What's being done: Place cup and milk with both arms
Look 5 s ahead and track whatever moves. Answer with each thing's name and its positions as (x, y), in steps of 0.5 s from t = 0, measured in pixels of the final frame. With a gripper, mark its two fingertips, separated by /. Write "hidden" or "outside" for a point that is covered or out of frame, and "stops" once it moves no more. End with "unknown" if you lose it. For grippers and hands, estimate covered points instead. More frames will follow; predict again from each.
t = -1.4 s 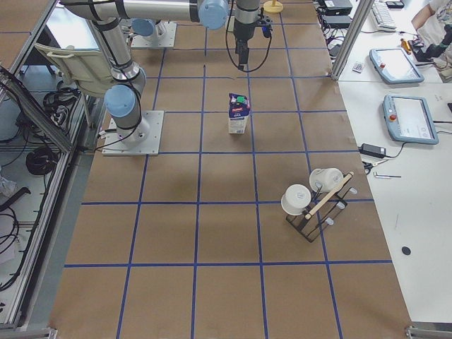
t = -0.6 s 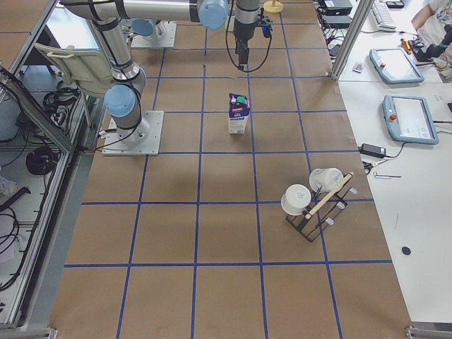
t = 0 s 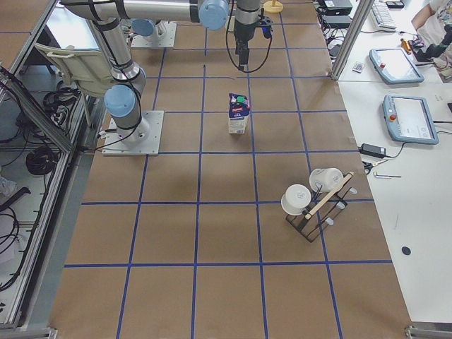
blue and white milk carton: (239, 114) (239, 114) (239, 114) (239, 114) (239, 114) (239, 114) (239, 114) (239, 114) (239, 114) (244, 113) (250, 107)
robot's left gripper: outside outside outside outside outside/(235, 3) (229, 6)/(229, 15) (229, 12)/(229, 20) (232, 18)/(231, 23) (233, 20)/(233, 20) (239, 21)/(239, 21) (238, 33)/(239, 34)
robot's right gripper: (238, 55)/(241, 70) (238, 55)/(241, 70) (239, 58)/(241, 72) (242, 67)/(244, 82) (245, 77)/(249, 91) (242, 90)/(246, 104) (239, 94)/(242, 109) (239, 96)/(242, 109) (239, 101)/(241, 108) (242, 100)/(244, 105) (250, 91)/(251, 97)

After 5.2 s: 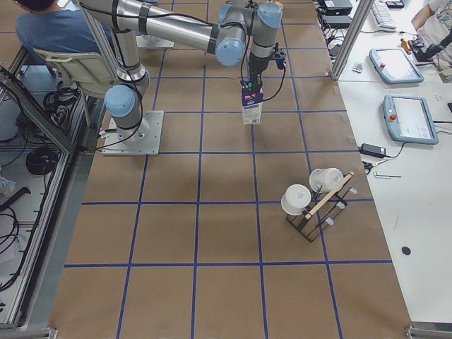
blue and white milk carton: (252, 104) (252, 101) (252, 98) (249, 92) (247, 84) (240, 75) (235, 74) (230, 74) stops
robot's left gripper: (235, 41)/(235, 41) (226, 60)/(226, 60) (224, 69)/(224, 69) (230, 58)/(235, 65) (245, 21)/(251, 29) outside/(245, 0) outside outside outside outside outside
robot's right gripper: (251, 88)/(252, 94) (251, 81)/(252, 87) (251, 81)/(252, 87) (251, 80)/(252, 86) (246, 68)/(247, 74) (240, 60)/(240, 65) (234, 59)/(234, 64) (231, 61)/(231, 66) (229, 62)/(229, 67) (235, 52)/(235, 65) (249, 44)/(249, 56)

